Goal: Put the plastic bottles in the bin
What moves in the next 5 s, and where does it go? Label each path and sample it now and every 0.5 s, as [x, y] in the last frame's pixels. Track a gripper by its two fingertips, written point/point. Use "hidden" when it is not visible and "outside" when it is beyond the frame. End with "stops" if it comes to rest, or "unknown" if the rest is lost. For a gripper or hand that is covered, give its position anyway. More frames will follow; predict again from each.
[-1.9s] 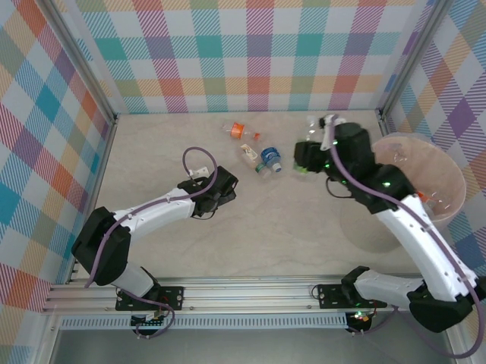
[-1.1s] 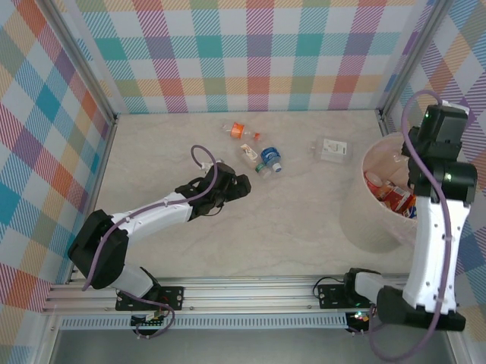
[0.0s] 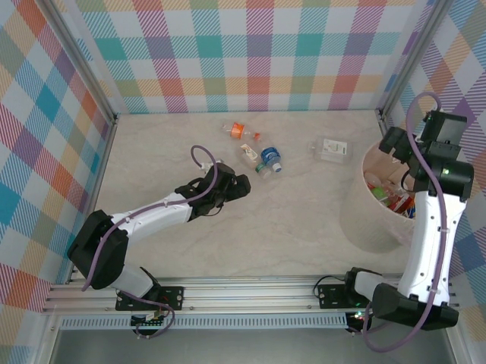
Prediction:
clear square bottle with white label: [331, 149] [331, 149] [331, 149] [331, 149] [331, 149] [331, 149] [331, 149] [331, 149] [325, 155] [317, 162] [310, 169]
robot's left gripper: [218, 190]/[243, 183] [215, 192]/[238, 183] [204, 193]/[227, 181] [200, 194]/[223, 182] [196, 196]/[219, 183] [196, 196]/[219, 183] [197, 197]/[219, 184] [197, 198]/[219, 185] stops
robot's right gripper: [393, 139]/[428, 154] [332, 114]/[360, 121] [270, 113]/[298, 115] [284, 116]/[309, 122] [300, 116]/[325, 123] [286, 122]/[311, 127] [277, 136]/[301, 139] [307, 142]/[331, 149] [306, 141]/[329, 148] [285, 163]/[308, 168] [279, 151]/[303, 157]

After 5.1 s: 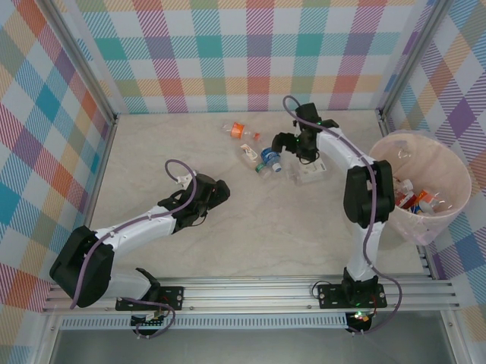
clear square bottle with white label: [308, 171] [301, 189] [293, 204] [292, 206] [291, 206] [291, 196] [298, 158] [345, 127] [389, 143] [402, 165] [402, 190]
robot's left gripper: [199, 201]/[221, 188] [199, 201]/[221, 188] [200, 202]/[222, 189] [200, 203]/[223, 190] [200, 203]/[223, 190] [200, 203]/[223, 191] [204, 197]/[227, 186] [209, 194]/[231, 183] [216, 190]/[239, 179] stops
robot's right gripper: [276, 150]/[299, 156] [269, 177]/[292, 180] [261, 203]/[284, 201] [288, 189]/[312, 201] [284, 192]/[306, 205] [284, 191]/[303, 200] [279, 157]/[301, 159] [332, 121]/[358, 122] [389, 133]/[415, 143] [380, 148]/[412, 161] [367, 146]/[394, 160]

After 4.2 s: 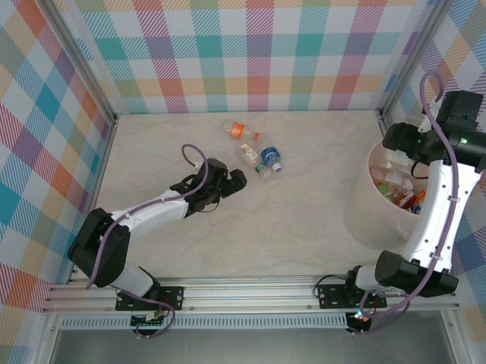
clear square bottle with white label: [402, 150] [402, 175] [402, 200] hidden hidden hidden hidden hidden hidden [402, 200] [402, 200]
cream-label bottle with green band: [254, 159] [254, 159] [254, 159] [254, 159] [251, 162] [245, 167] [240, 172] [243, 170] [248, 167] [252, 165] [258, 164]
robot's left gripper: [218, 190]/[240, 178] [219, 189]/[241, 178] [224, 186]/[246, 176] [233, 171]/[256, 160] [238, 162]/[260, 153] [229, 172]/[250, 167] [231, 178]/[244, 175] [233, 174]/[247, 173] [236, 170]/[249, 173] [245, 174]/[257, 179] [249, 173]/[261, 178]
robot's right gripper: [392, 140]/[419, 150] [376, 146]/[407, 159] [358, 138]/[383, 150] [299, 140]/[319, 140] [293, 140]/[316, 139] [294, 140]/[317, 139] [292, 145]/[315, 145] [289, 150]/[311, 157] [270, 141]/[286, 152] [262, 139]/[277, 150] [251, 144]/[264, 153]

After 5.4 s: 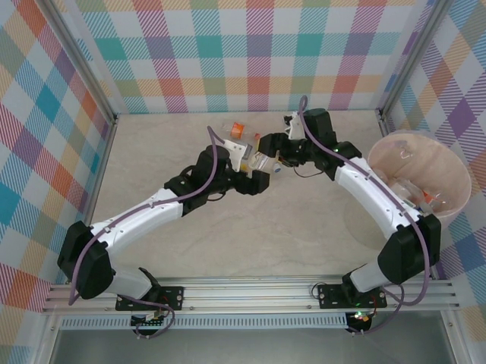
cream-label bottle with green band: [262, 163] [344, 135] [409, 152] hidden hidden hidden hidden [421, 168] stops
robot's left gripper: [247, 168]/[269, 176] [233, 160]/[258, 164] [226, 162]/[252, 162] [232, 164]/[257, 163] [235, 166]/[260, 164] [236, 168]/[261, 166] [230, 169]/[255, 165] [197, 176]/[222, 165] [186, 186]/[210, 172] [181, 189]/[205, 174] [180, 191]/[204, 177]
robot's right gripper: [258, 147]/[268, 153] [348, 113]/[364, 119] [415, 123]/[439, 130] [449, 148]/[474, 152] [434, 136]/[459, 140] [416, 142]/[450, 150] [386, 126]/[421, 137] [296, 120]/[324, 120] [265, 152]/[288, 149] [254, 149]/[275, 146] [259, 154]/[273, 153]

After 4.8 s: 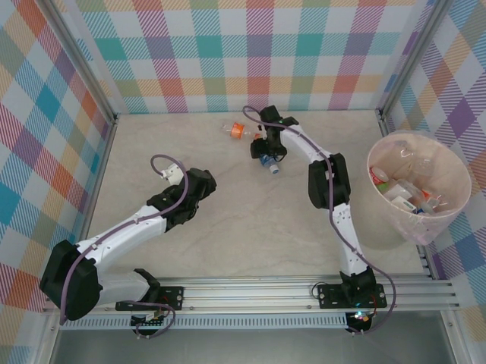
blue-label bottle: [267, 155] [275, 152] [317, 127] [391, 129] [399, 149] [388, 164] [381, 173] hidden hidden hidden hidden
robot's left gripper: [180, 191]/[204, 177] [182, 190]/[205, 176] [190, 190]/[213, 176] [197, 187]/[219, 174] [199, 186]/[222, 173] [203, 187]/[226, 174] [205, 181]/[228, 168] [212, 168]/[233, 154] [227, 148]/[247, 133] [234, 141]/[251, 125] [229, 139]/[243, 127]
robot's right gripper: [257, 155]/[274, 153] [265, 149]/[279, 148] [306, 122]/[322, 120] [383, 118]/[400, 123] [389, 142]/[415, 153] [388, 137]/[420, 152] [335, 129]/[360, 134] [294, 136]/[317, 132] [301, 143]/[325, 139] stops

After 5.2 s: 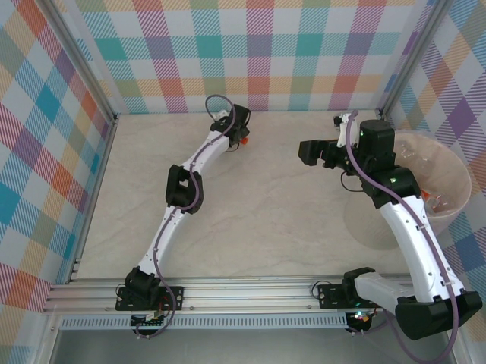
orange-label bottle: [238, 130] [238, 139] [237, 147] [237, 156] [255, 155] [267, 154] [273, 151] [298, 146] [355, 138] [385, 159] [409, 176]
robot's left gripper: [226, 139]/[239, 130] [222, 146]/[233, 141] [221, 166]/[233, 162] [236, 165]/[247, 164] [254, 164]/[261, 164] [266, 163]/[271, 165] [270, 159]/[276, 163] [265, 160]/[277, 165] [247, 154]/[265, 156] [223, 157]/[245, 152] [225, 158]/[247, 152]
robot's right gripper: [301, 144]/[326, 142] [302, 143]/[328, 142] [297, 144]/[320, 147] [286, 142]/[305, 147] [273, 138]/[288, 144] [258, 134]/[271, 143] [262, 137]/[270, 143] [289, 129]/[300, 134] [348, 117]/[363, 123] [404, 125]/[426, 133] [445, 150]/[467, 159]

